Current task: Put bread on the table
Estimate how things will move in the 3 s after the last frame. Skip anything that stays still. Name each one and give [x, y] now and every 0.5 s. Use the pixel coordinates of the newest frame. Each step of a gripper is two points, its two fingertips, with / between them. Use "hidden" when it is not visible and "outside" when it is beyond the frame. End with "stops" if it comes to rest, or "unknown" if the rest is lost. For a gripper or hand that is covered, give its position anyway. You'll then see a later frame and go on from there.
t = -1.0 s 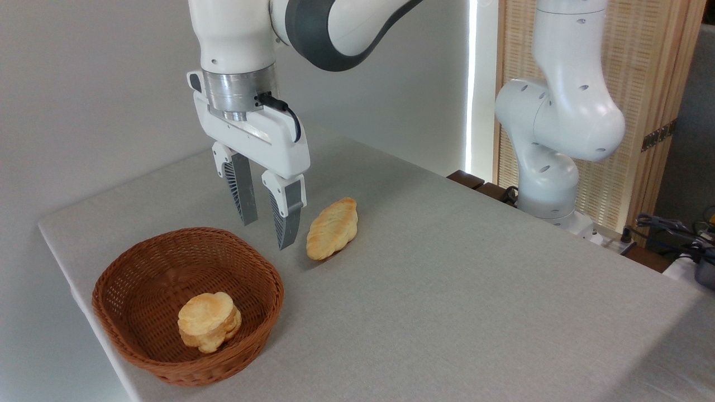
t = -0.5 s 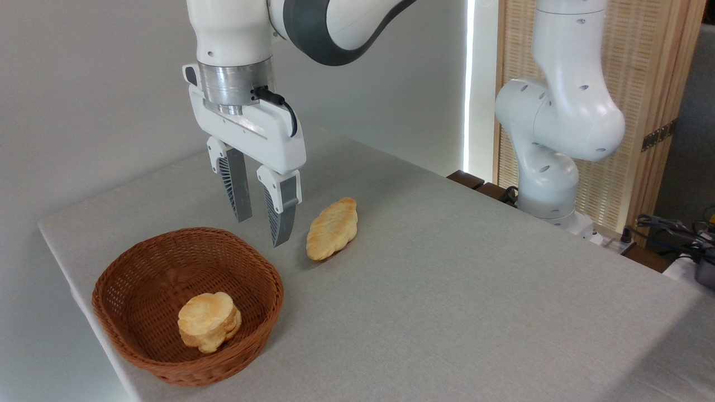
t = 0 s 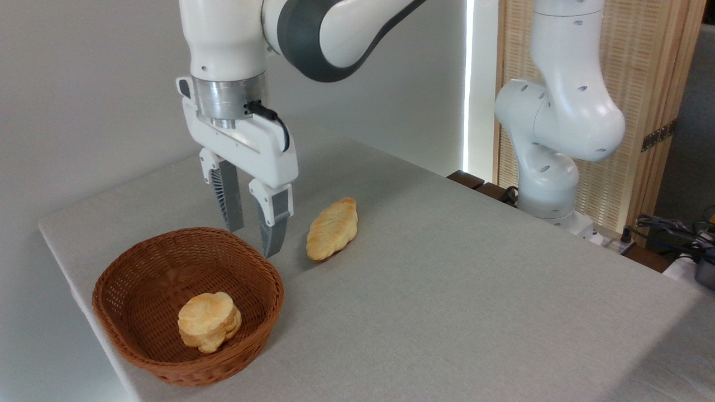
round golden bread: [209, 322] [209, 322] [207, 325] [208, 325] [209, 325] [201, 319] [242, 258]
robot gripper: [234, 231]/[268, 257] [201, 271]/[235, 300] [185, 295]/[219, 326] [192, 301]/[222, 332] [198, 308]/[226, 338] [192, 303]/[212, 326] [230, 241]/[254, 264]

